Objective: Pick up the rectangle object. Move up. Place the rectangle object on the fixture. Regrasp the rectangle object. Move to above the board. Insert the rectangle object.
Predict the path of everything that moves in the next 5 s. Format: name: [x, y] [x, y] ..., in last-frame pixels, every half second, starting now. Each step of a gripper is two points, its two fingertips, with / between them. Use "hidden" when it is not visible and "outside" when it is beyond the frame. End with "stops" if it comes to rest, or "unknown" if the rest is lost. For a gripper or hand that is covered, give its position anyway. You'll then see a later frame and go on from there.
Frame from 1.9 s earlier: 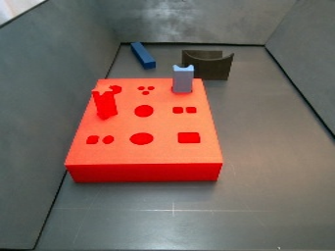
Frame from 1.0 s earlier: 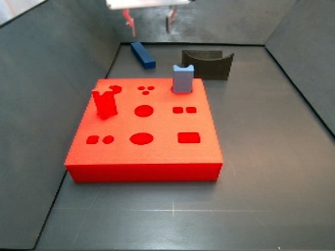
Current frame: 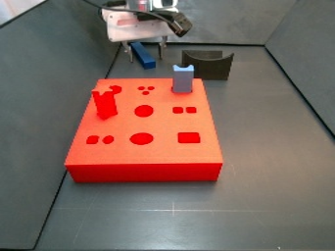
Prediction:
dark blue rectangular block: [143, 56] [144, 55] [144, 55] [143, 51] [143, 41] [143, 23] [142, 3] [153, 9] [164, 15] [182, 25] [202, 9]
gripper: [160, 57]/[135, 61] [153, 59]/[141, 60] [152, 58]/[140, 59] [150, 58]/[139, 60] [150, 44]/[138, 46] [150, 29]/[138, 31] [149, 7]/[136, 8] [155, 7]/[140, 8] [173, 21]/[157, 22] [191, 31]/[174, 32] [211, 15]/[194, 16]

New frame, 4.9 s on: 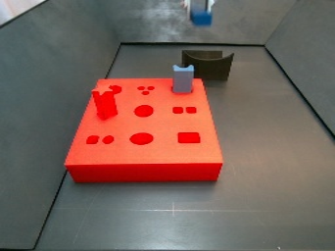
dark blue rectangular block: [200, 11] [210, 2] [211, 5] [211, 13] [211, 31] [210, 48] [210, 52] stops
gripper: [207, 21]/[190, 22] [220, 7]/[203, 9] [222, 7]/[206, 8] [220, 23]/[204, 23] [217, 51]/[203, 50] [217, 54]/[203, 53] [229, 47]/[196, 46] [235, 20]/[199, 20] outside outside outside

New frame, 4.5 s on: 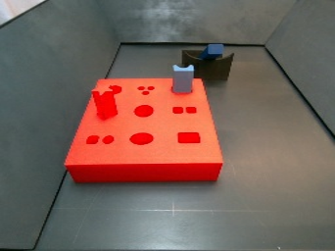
dark blue rectangular block: [210, 54] [210, 54] [210, 54] [210, 54] [210, 54] [210, 54] [210, 54] [210, 54] [209, 53] [212, 42] [220, 17]
gripper: outside outside outside outside outside outside outside [232, 26]/[196, 26] [228, 49]/[195, 49] [222, 45]/[207, 45] [230, 18]/[215, 18]

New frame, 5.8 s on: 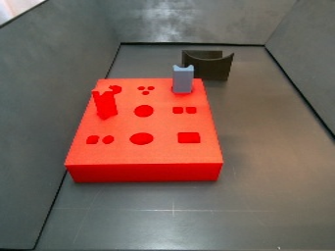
dark blue rectangular block: hidden hidden hidden hidden [157, 2] [151, 6] [148, 17] [152, 32] [168, 41] [175, 51] [186, 54]
gripper: outside outside outside outside outside outside outside outside [190, 8]/[157, 7] [194, 32]/[162, 30] [206, 57]/[175, 55]

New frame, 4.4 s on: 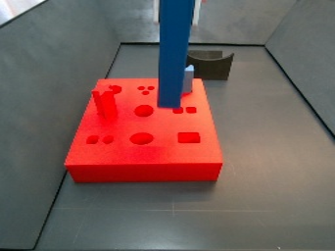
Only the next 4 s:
dark blue rectangular block: [173, 50] [184, 54] [194, 57] [205, 60] [208, 79] [202, 89] [189, 99] [194, 108] [195, 115]
gripper: [194, 25]/[162, 24] [202, 56]/[172, 54] [214, 52]/[184, 50] [222, 45]/[193, 44] [228, 70]/[199, 71] [219, 73]/[190, 75] [203, 82]/[174, 84] [211, 94]/[183, 95] [209, 103]/[182, 103]

